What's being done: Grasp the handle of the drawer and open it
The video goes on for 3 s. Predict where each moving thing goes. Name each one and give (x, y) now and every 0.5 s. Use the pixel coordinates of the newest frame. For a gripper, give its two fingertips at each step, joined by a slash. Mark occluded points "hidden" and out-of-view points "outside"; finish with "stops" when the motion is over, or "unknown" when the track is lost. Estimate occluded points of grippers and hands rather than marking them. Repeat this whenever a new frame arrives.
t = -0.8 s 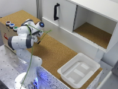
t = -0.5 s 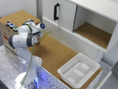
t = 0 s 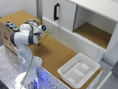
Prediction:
gripper: (36, 36)/(31, 31) (36, 35)/(31, 30) (36, 35)/(31, 30) (35, 34)/(32, 31) (34, 34)/(33, 32) (35, 34)/(33, 32) (36, 35)/(35, 33)

